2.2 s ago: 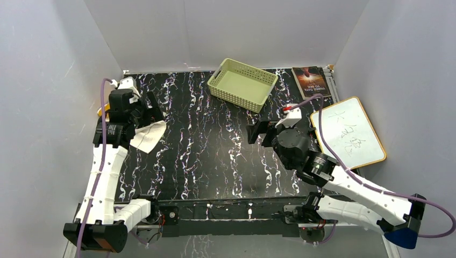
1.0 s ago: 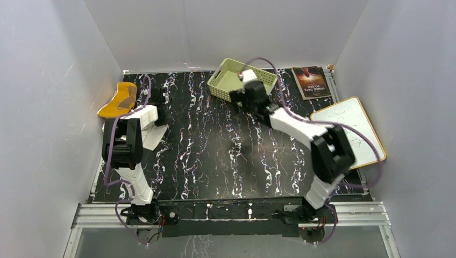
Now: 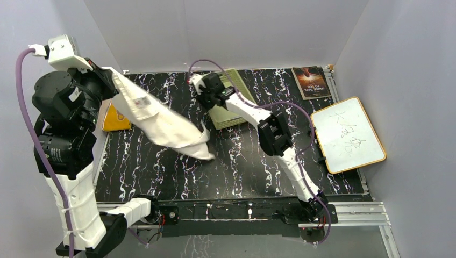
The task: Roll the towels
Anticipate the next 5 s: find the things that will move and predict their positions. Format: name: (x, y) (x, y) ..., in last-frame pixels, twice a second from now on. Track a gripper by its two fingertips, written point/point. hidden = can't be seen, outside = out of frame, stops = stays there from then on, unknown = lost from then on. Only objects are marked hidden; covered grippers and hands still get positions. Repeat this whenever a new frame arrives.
white towel: (162, 121) (138, 130) (177, 133) (217, 149) (223, 164) (223, 164) (223, 164) (224, 162) (232, 150) (239, 149) (244, 148)
green plastic basket: (228, 99) (204, 101) (202, 101) (203, 100) (201, 102) (189, 100) (157, 99) (150, 100) stops
robot's left gripper: (107, 69)/(108, 69) (121, 67)/(122, 66) (186, 78)/(186, 79) (243, 101)/(251, 108) (220, 98)/(235, 101) (225, 109)/(230, 111) (191, 100)/(193, 100) (176, 103)/(186, 103) (178, 99)/(196, 102) (184, 136)/(201, 137) (183, 136)/(199, 137)
robot's right gripper: (203, 106)/(207, 102) (170, 105)/(181, 90) (226, 72)/(247, 62) (261, 87)/(286, 84) (257, 97)/(280, 93) (253, 113)/(273, 109) (234, 153)/(246, 146) (232, 156)/(233, 156) (251, 124)/(252, 124) (283, 122)/(284, 122) (284, 122)/(285, 123)

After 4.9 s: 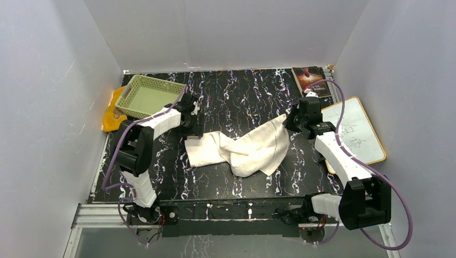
white towel: (244, 148) (244, 148) (244, 148) (238, 122) (228, 97) (226, 110) (233, 142) (241, 149) stops
robot's left gripper: (183, 136)/(199, 137) (182, 137)/(196, 136) (190, 138)/(190, 138) (178, 124)/(179, 124) (146, 64)/(147, 64) (96, 65)/(98, 65) (171, 129)/(172, 129) (183, 112)/(183, 112) stops
robot's right gripper: (284, 122)/(285, 123) (284, 123)/(285, 123) (286, 122)/(287, 122) (289, 109)/(290, 110) (302, 66)/(304, 66) (332, 69)/(334, 68) (292, 115)/(293, 115) (280, 106)/(292, 109) (291, 110)/(302, 113) (293, 115)/(304, 118) (294, 120)/(305, 123)

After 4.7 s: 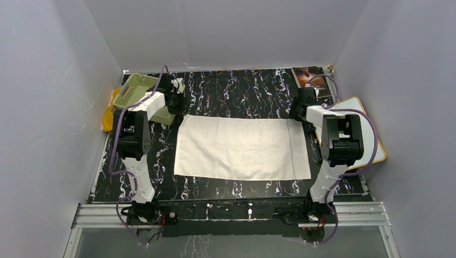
white towel: (242, 148) (242, 148) (241, 144) (240, 126) (241, 134) (241, 138) stops
green plastic basket: (148, 98) (147, 97) (147, 97) (147, 98) (150, 103) (150, 103) (150, 103) (150, 103) (151, 96) (153, 88) (153, 86)
robot's left gripper: (185, 114)/(185, 114) (184, 114)/(185, 114) (181, 113)/(182, 113) (178, 94)/(179, 94) (177, 114)/(178, 114) (177, 127)/(177, 127) (174, 138)/(175, 138) (165, 139)/(181, 136) (164, 129)/(178, 127) (167, 107)/(180, 104) (172, 137)/(185, 133)
robot's right gripper: (293, 117)/(305, 121) (296, 120)/(304, 123) (298, 122)/(299, 122) (296, 96)/(298, 97) (300, 119)/(301, 120) (300, 132)/(301, 133) (303, 136)/(304, 137) (302, 129)/(316, 138) (298, 124)/(312, 134) (292, 124)/(308, 133) (297, 135)/(308, 141)

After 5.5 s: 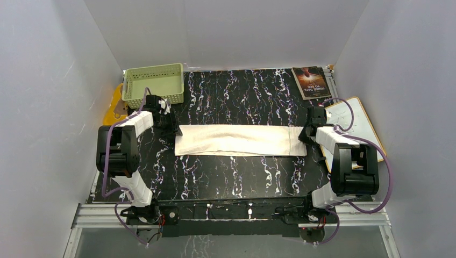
robot's left gripper: (175, 137)/(182, 134) (174, 137)/(180, 135) (173, 137)/(179, 135) (182, 134)/(185, 133) (190, 142)/(190, 141) (189, 141)/(189, 141) (188, 141)/(189, 141) (188, 141)/(189, 141) (188, 141)/(188, 141) (175, 138)/(188, 134) (177, 142)/(187, 138)
robot's right gripper: (303, 140)/(305, 142) (307, 140)/(309, 141) (309, 135)/(311, 137) (308, 135)/(309, 136) (307, 135)/(309, 136) (313, 137)/(315, 138) (311, 128)/(321, 135) (254, 127)/(264, 127) (251, 141)/(258, 140) (256, 140)/(266, 140) (258, 139)/(268, 140)

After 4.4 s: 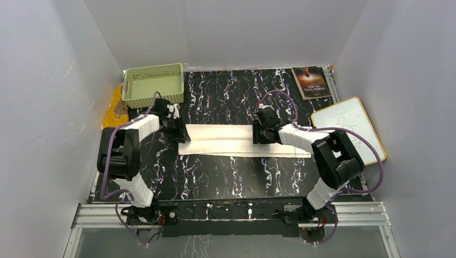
white towel: (244, 140) (246, 140) (247, 140) (235, 139) (220, 137) (207, 135) (223, 137) (229, 137) (231, 137) stops
robot's left gripper: (184, 141)/(189, 140) (172, 140)/(183, 135) (184, 142)/(192, 138) (191, 142)/(191, 142) (167, 142)/(167, 141) (152, 122)/(153, 122) (214, 131)/(215, 131) (233, 130)/(234, 130) (242, 129)/(243, 129) (250, 130)/(250, 130) (249, 130)/(261, 128)
robot's right gripper: (255, 141)/(264, 141) (258, 139)/(268, 140) (257, 139)/(266, 140) (256, 140)/(266, 140) (253, 135)/(271, 136) (255, 130)/(274, 132) (271, 120)/(291, 125) (279, 116)/(299, 123) (280, 117)/(300, 124) (280, 120)/(300, 128) (278, 121)/(298, 129)

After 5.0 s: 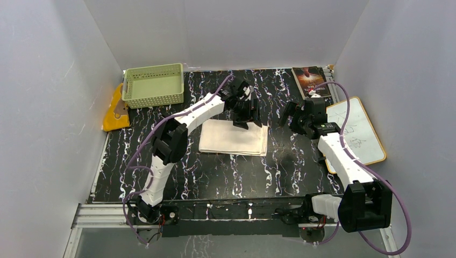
white towel: (234, 138) (234, 138) (234, 138) (238, 138) (240, 137) (239, 137) (239, 137) (237, 140) (232, 147) (228, 148) (227, 149)
robot's left gripper: (249, 129)/(262, 126) (211, 118)/(214, 116) (212, 138)/(215, 137) (232, 155)/(236, 154) (208, 121)/(221, 116) (190, 135)/(200, 127) (192, 141)/(201, 134) (186, 144)/(196, 136) (184, 144)/(194, 137) (185, 143)/(195, 136) (188, 138)/(197, 131)
robot's right gripper: (278, 121)/(297, 129) (244, 122)/(253, 124) (253, 132)/(260, 135) (237, 110)/(247, 112) (233, 115)/(251, 108) (223, 171)/(233, 153) (224, 165)/(230, 154) (225, 159)/(227, 156) (215, 171)/(215, 169) (210, 160)/(211, 160) (213, 161)/(215, 160)

